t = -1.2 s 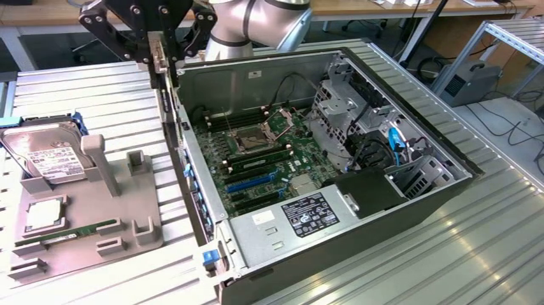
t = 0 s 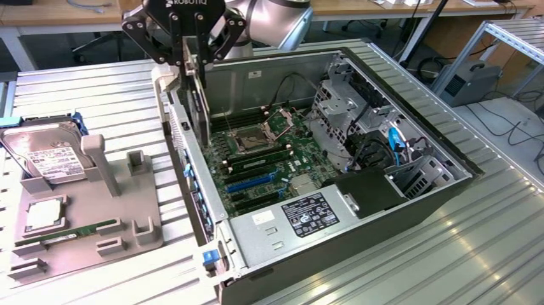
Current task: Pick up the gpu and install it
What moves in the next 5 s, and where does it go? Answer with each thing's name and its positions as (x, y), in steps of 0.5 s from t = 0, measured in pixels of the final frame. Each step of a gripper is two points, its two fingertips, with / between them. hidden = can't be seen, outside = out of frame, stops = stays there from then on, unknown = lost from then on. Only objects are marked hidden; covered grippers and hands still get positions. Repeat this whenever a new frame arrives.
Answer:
graphics card: (196, 98) (201, 99) (207, 99) (212, 100) (217, 100) (222, 100) (227, 101) (231, 102) (235, 102) (239, 103) (243, 103)
gripper: (200, 84)/(187, 85) (206, 85)/(193, 86) (211, 85)/(198, 86) (215, 86)/(202, 87) (221, 86)/(208, 87) (225, 86)/(213, 88) (230, 87)/(218, 88) (236, 87)/(224, 89) (240, 88)/(228, 89) (244, 89)/(232, 91) (247, 91)/(235, 92)

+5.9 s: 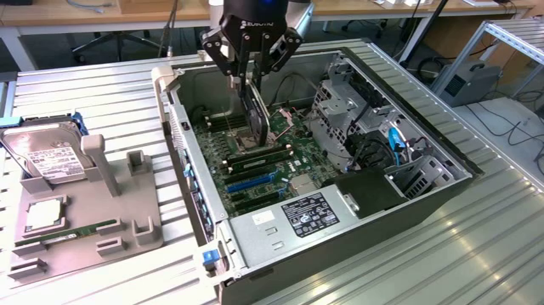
graphics card: (251, 103) (254, 104) (258, 105) (261, 106) (264, 107) (267, 108) (270, 108) (273, 109) (276, 110) (279, 111) (281, 112)
gripper: (254, 92)/(243, 93) (258, 93)/(247, 94) (261, 93)/(250, 94) (265, 95)/(254, 96) (267, 95)/(257, 97) (270, 96)/(260, 97) (273, 97)/(263, 98) (276, 98)/(266, 99) (278, 99)/(268, 100) (281, 99)/(271, 101) (283, 100)/(273, 101)

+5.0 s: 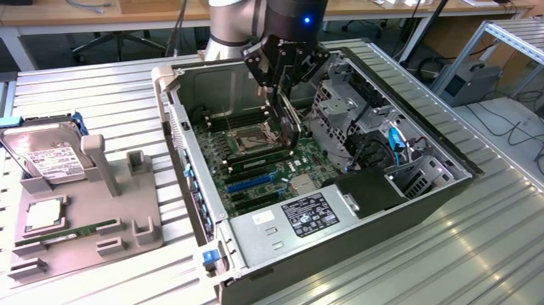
graphics card: (281, 112) (285, 113) (288, 114) (292, 115) stops
gripper: (283, 100)/(273, 101) (286, 101)/(277, 103) (290, 103)/(280, 104) (294, 103)/(285, 105) stops

